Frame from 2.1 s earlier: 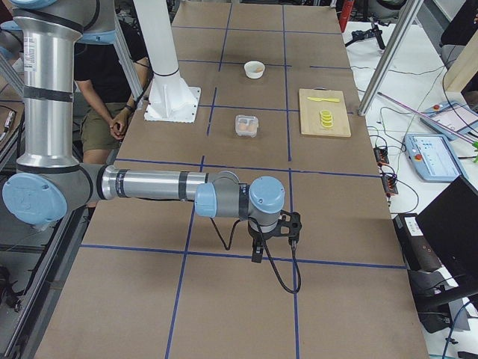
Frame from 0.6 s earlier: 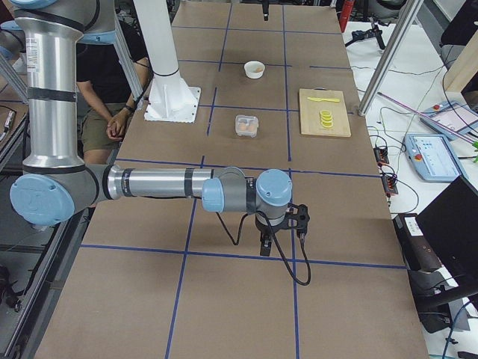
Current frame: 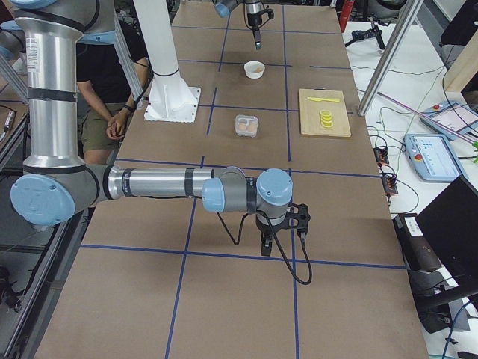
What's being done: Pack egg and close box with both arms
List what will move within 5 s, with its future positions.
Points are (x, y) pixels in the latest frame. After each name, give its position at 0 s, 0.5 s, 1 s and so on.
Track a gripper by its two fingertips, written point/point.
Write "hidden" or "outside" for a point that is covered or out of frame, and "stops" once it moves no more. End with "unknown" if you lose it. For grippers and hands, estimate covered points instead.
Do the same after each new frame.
right gripper (background arm): (258, 49)/(258, 47) (257, 58)/(257, 56) (255, 67)/(255, 64) (254, 73)/(254, 70) (255, 73)/(255, 70) stops

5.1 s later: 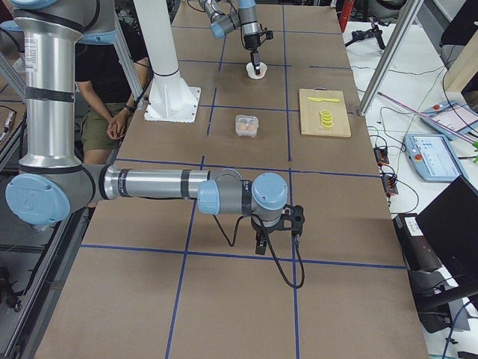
brown egg: (258, 73) (255, 97) (252, 113) (251, 117) stops
left gripper (foreground arm): (260, 254)/(261, 250) (259, 254)/(260, 250) (259, 254)/(260, 249) (259, 252)/(259, 248) (261, 234)/(262, 230) (265, 209)/(266, 205) (258, 180)/(258, 176) (247, 150)/(247, 147) (241, 125)/(242, 122) (247, 111)/(248, 108) (254, 103)/(254, 100)
right gripper (background arm): (258, 75)/(258, 72) (254, 98)/(254, 95) (252, 114)/(252, 111) (251, 115)/(251, 112) (257, 102)/(257, 99) (266, 83)/(266, 80) (276, 64)/(276, 61) (287, 44)/(287, 41) (293, 29)/(293, 26) (291, 24)/(291, 21) (288, 19)/(288, 16)

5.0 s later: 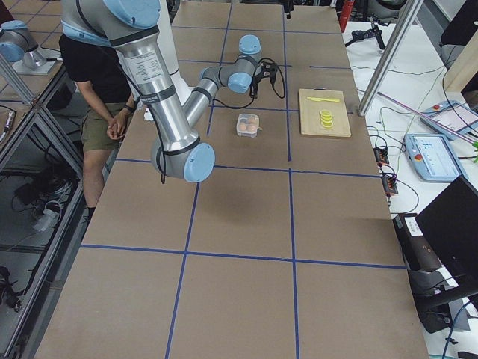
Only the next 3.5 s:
left gripper (foreground arm): (252, 99)/(253, 96) (266, 148)/(267, 144) (280, 197)/(280, 192) (282, 228)/(282, 224) (273, 245)/(274, 240) (264, 261)/(265, 257) (262, 267)/(263, 262) (261, 268)/(262, 264)

